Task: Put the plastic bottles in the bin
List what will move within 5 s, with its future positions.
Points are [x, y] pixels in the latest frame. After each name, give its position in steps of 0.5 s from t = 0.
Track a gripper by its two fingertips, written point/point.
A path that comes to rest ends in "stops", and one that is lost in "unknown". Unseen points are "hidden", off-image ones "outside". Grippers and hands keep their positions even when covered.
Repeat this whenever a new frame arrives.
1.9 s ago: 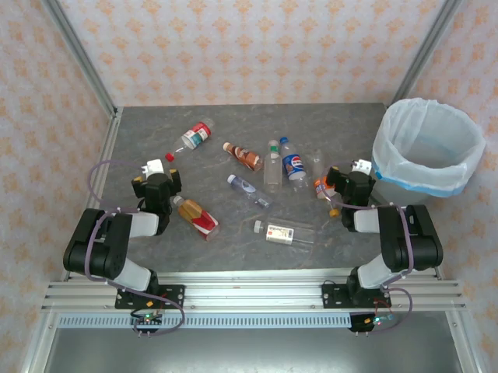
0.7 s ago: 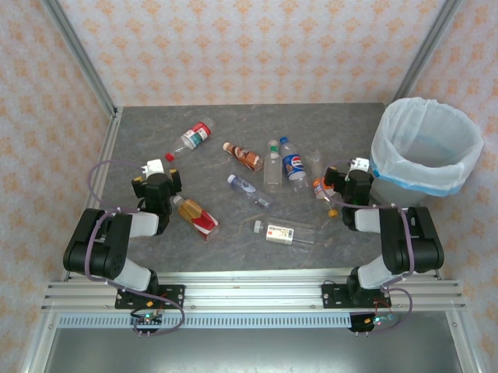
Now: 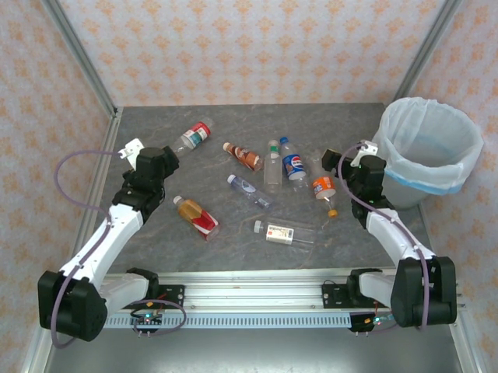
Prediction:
amber tea bottle with red label: [198, 218] [198, 218] [198, 218] [198, 218] [198, 219] [201, 216] [211, 200] [230, 176] [242, 173] [245, 173] [248, 172]
robot's left gripper: [137, 168]/[163, 152] [158, 211]/[178, 188] [175, 221]/[192, 199] [179, 218]/[192, 201] [182, 216]/[195, 204] [187, 210]/[202, 201] [200, 187]/[214, 179] [225, 159]/[238, 152] [240, 157]/[253, 152] [244, 158]/[256, 153] [242, 157]/[262, 151]
robot's right gripper: [330, 151]/[355, 158] [312, 158]/[335, 165] [310, 160]/[333, 167] [310, 162]/[333, 169] [310, 163]/[333, 169] [310, 159]/[332, 167] [280, 173]/[302, 177] [240, 181]/[257, 178] [229, 189]/[245, 186] [231, 188]/[243, 187] [236, 186]/[246, 184]

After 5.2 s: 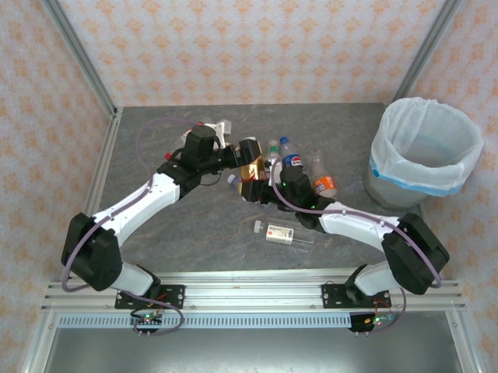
amber tea bottle with red label: [252, 170] [278, 154] [312, 136] [376, 111] [422, 103] [427, 117] [416, 122] hidden hidden hidden hidden
bin with white liner: [425, 153] [425, 153] [425, 153] [425, 153] [425, 153] [424, 153] [420, 153] [414, 154] stops
robot's left gripper: [238, 154]/[259, 148] [210, 152]/[234, 145] [194, 162]/[219, 154] [198, 168]/[223, 160] [203, 168]/[228, 160] [204, 168]/[229, 160] [206, 171]/[230, 163] [207, 169]/[231, 161] [203, 169]/[228, 162] [181, 163]/[208, 156] [169, 151]/[197, 145]
robot's right gripper: [241, 185]/[252, 183] [261, 185]/[274, 183] [294, 146]/[310, 145] [351, 111]/[371, 114] [412, 113]/[431, 122] [405, 132]/[423, 139] [389, 132]/[406, 139] [385, 132]/[407, 140] [387, 129]/[415, 141] [371, 119]/[401, 131] [313, 129]/[341, 128]

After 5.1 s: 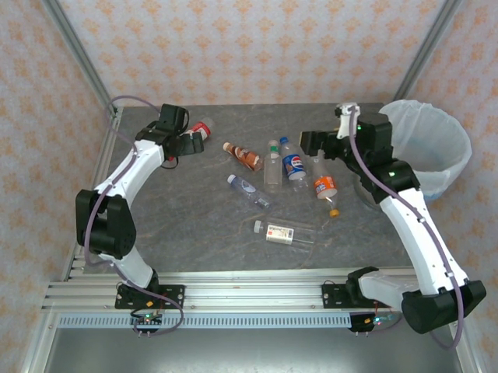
clear water bottle with red cap: [192, 138] [192, 138] [192, 138] [193, 138] [193, 138] [200, 136] [208, 134] [216, 132] [251, 145] [269, 152] [277, 158]
robot's left gripper: [168, 148]/[195, 144] [159, 135]/[186, 139] [158, 149]/[182, 159] [164, 154]/[185, 163] [171, 155]/[185, 161] [177, 157]/[185, 159] [188, 154]/[197, 156] [205, 161]/[214, 163] [241, 176]/[249, 178] [258, 182]/[266, 185] [267, 188]/[274, 192]
robot's right gripper: [305, 134]/[334, 131] [295, 153]/[323, 149] [301, 151]/[331, 148] [303, 152]/[333, 149] [304, 152]/[334, 149] [304, 153]/[334, 151] [298, 154]/[325, 156] [290, 146]/[313, 155] [280, 142]/[300, 152] [270, 139]/[286, 148] [268, 136]/[283, 143]

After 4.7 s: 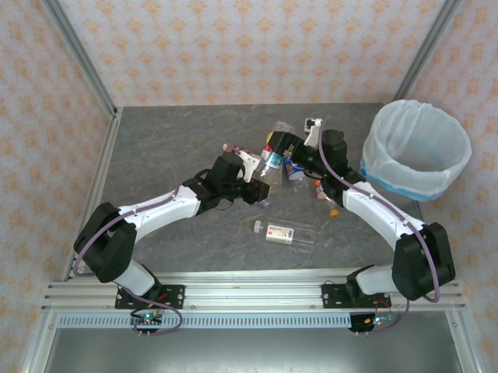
clear water bottle with red cap: [274, 155] [279, 159] [278, 158] [279, 158] [280, 159] [286, 162] [299, 155] [341, 127] [389, 124] [428, 124] hidden
robot's left gripper: [262, 185]/[269, 188] [268, 188]/[274, 193] [267, 187]/[274, 191] [269, 187]/[276, 191] [266, 183]/[282, 194] [244, 170]/[267, 181] [223, 164]/[250, 168] [232, 164]/[257, 168] [228, 165]/[255, 170] [232, 168]/[257, 173] [228, 170]/[255, 175]
robot's right gripper: [269, 137]/[285, 144] [267, 137]/[282, 144] [267, 139]/[277, 143] [269, 138]/[278, 142] [271, 140]/[280, 144] [278, 141]/[288, 144] [292, 135]/[304, 138] [333, 107]/[348, 110] [395, 89]/[413, 96] [437, 91]/[457, 100] [424, 113]/[443, 119]

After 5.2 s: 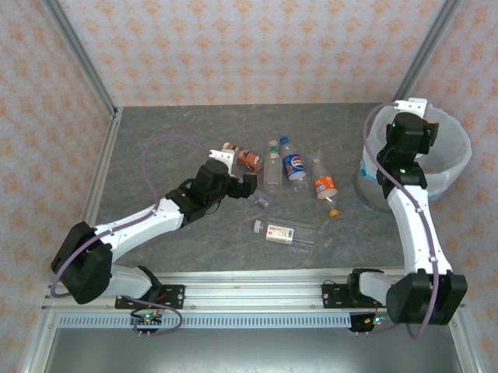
robot's left gripper: [226, 171]/[253, 176] [224, 172]/[251, 176] [219, 174]/[246, 176] [218, 175]/[245, 176] [211, 174]/[239, 170] [204, 177]/[232, 171] [203, 176]/[230, 169] [203, 177]/[230, 169] [198, 178]/[225, 169] stops
robot's right gripper: [413, 121]/[431, 124] [406, 135]/[423, 136] [394, 142]/[420, 144] [391, 141]/[424, 145] [402, 126]/[436, 138] [366, 114]/[397, 124] [311, 142]/[341, 142] [301, 161]/[329, 161] [305, 163]/[328, 161] [313, 169]/[335, 167] [309, 176]/[331, 173]

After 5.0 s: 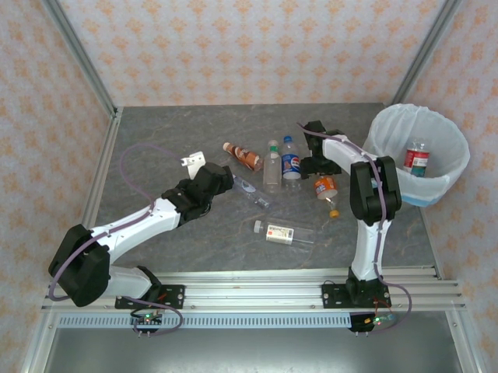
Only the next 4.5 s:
clear bottle with orange label: [324, 183] [324, 183] [322, 183] [324, 180] [324, 169] [320, 157] [323, 144] [344, 128] [393, 111] [419, 109]
robot's left gripper: [196, 179]/[223, 171] [195, 180]/[223, 171] [195, 180]/[223, 171] [195, 182]/[223, 173] [203, 180]/[229, 171] [209, 175]/[234, 168] stops
robot's right gripper: [309, 176]/[331, 173] [309, 177]/[329, 175] [310, 175]/[326, 173] [312, 171]/[328, 169] [312, 157]/[328, 154] [307, 147]/[324, 145] [308, 129]/[326, 127] [332, 108]/[353, 108] [393, 88]/[416, 94] [425, 85]/[449, 96]

